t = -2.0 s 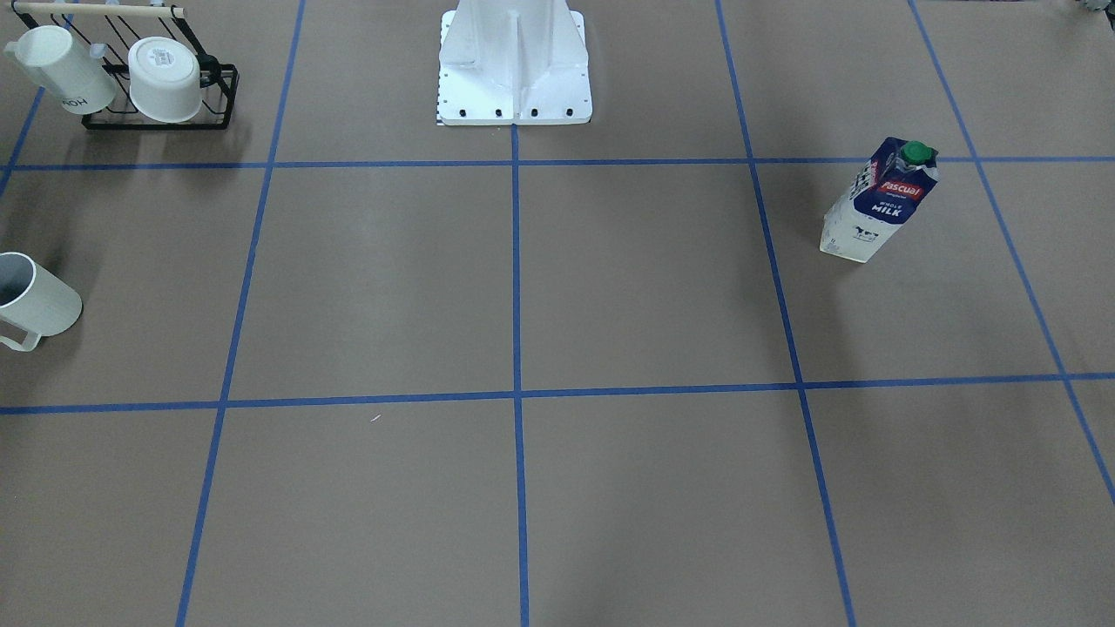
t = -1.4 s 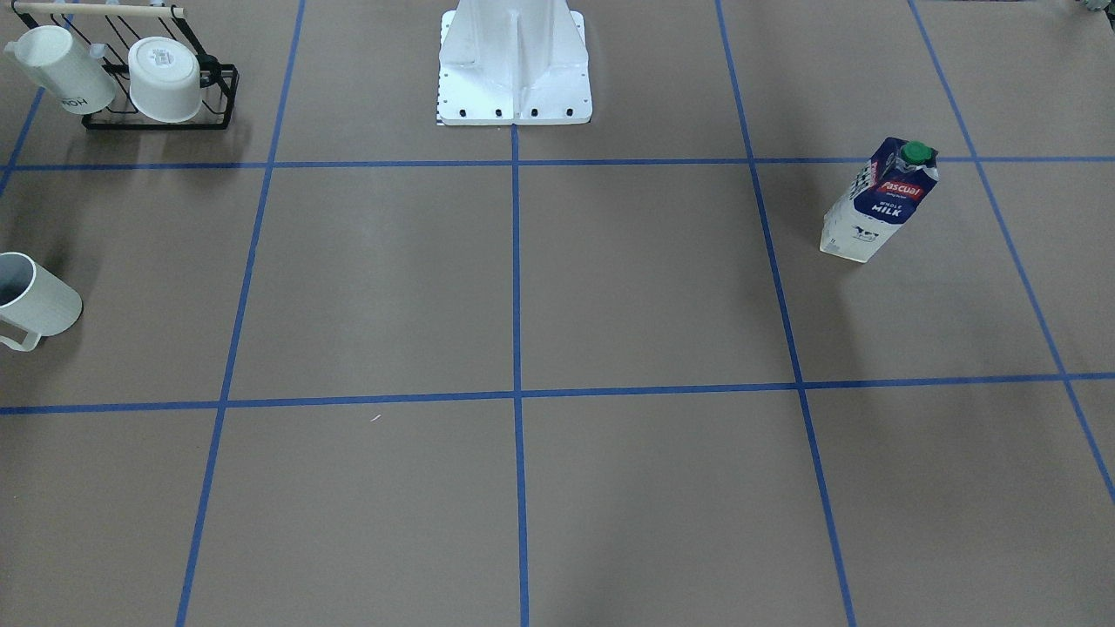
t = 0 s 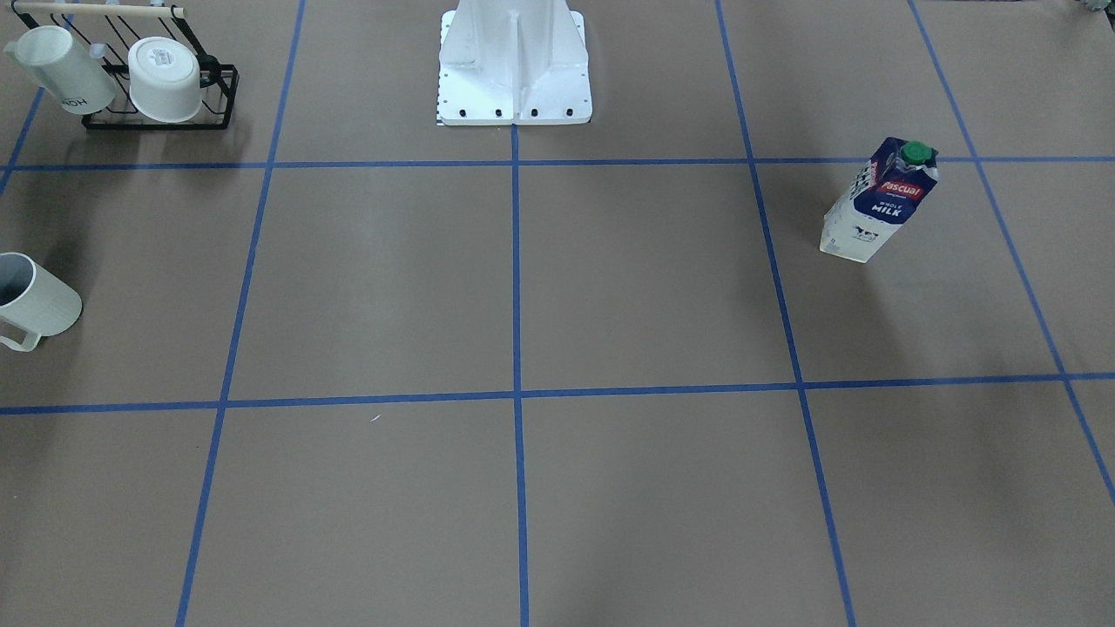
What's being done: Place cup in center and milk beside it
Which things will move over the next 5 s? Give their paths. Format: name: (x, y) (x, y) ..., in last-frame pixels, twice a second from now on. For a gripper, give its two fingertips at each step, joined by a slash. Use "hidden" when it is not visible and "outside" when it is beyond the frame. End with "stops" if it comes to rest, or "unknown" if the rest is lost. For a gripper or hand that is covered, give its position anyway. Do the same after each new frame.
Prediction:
white mug: (31, 300) (31, 300) (30, 300) (60, 302) (168, 312) (277, 322) (378, 334) (461, 351) (481, 360) stops
robot's right gripper: outside outside outside outside (12, 290)/(9, 291) (167, 316)/(164, 317) (359, 346)/(356, 348) (434, 355)/(431, 356) (456, 364)/(453, 366) (486, 361)/(457, 375) (443, 356)/(369, 382)

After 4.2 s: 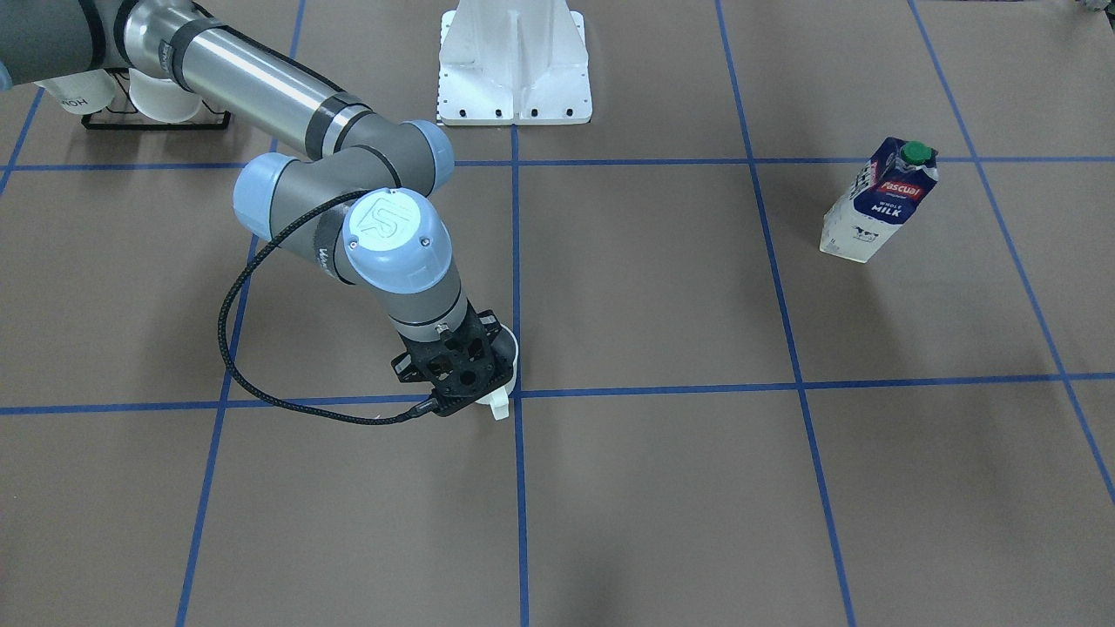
blue and white milk carton: (878, 200) (878, 200) (878, 200) (878, 200) (878, 200) (878, 200) (878, 200) (878, 200) (876, 201) (860, 207) (844, 212)
robot's left gripper: outside outside outside (1083, 131)/(1011, 120) (978, 136)/(908, 130) (954, 153)/(885, 146) (953, 179)/(885, 167) (949, 187)/(883, 174) (935, 192)/(874, 178) (915, 181)/(880, 172) (890, 192)/(851, 184)
robot's right gripper: (462, 366)/(456, 369) (493, 357)/(443, 380) (355, 361)/(277, 382) (149, 363)/(68, 374) (108, 351)/(28, 359) (107, 350)/(27, 357) (113, 348)/(34, 356) (119, 348)/(40, 356) (126, 347)/(47, 355) stops

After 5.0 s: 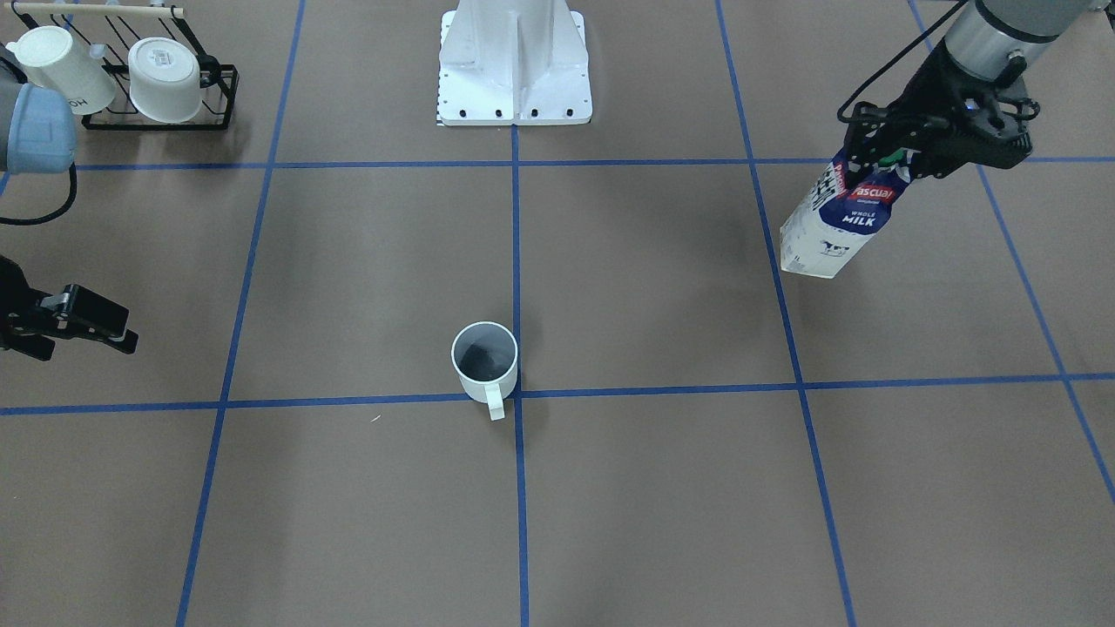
blue and white milk carton: (843, 212) (742, 271) (641, 329) (568, 369) (568, 364) stops
robot's left gripper: (886, 195)/(846, 187) (799, 266)/(758, 266) (643, 354)/(603, 356) (590, 353)/(552, 356) (583, 344)/(547, 346) (605, 329)/(539, 332) (680, 298)/(597, 298) (905, 265)/(824, 271) (1034, 291)/(966, 304) outside/(1102, 250) outside
robot's right gripper: (131, 345)/(53, 353) (131, 344)/(53, 353) (132, 344)/(54, 353) (132, 344)/(54, 353) (132, 343)/(54, 352) (133, 342)/(55, 351) (121, 344)/(44, 352) (77, 368)/outside outside outside outside

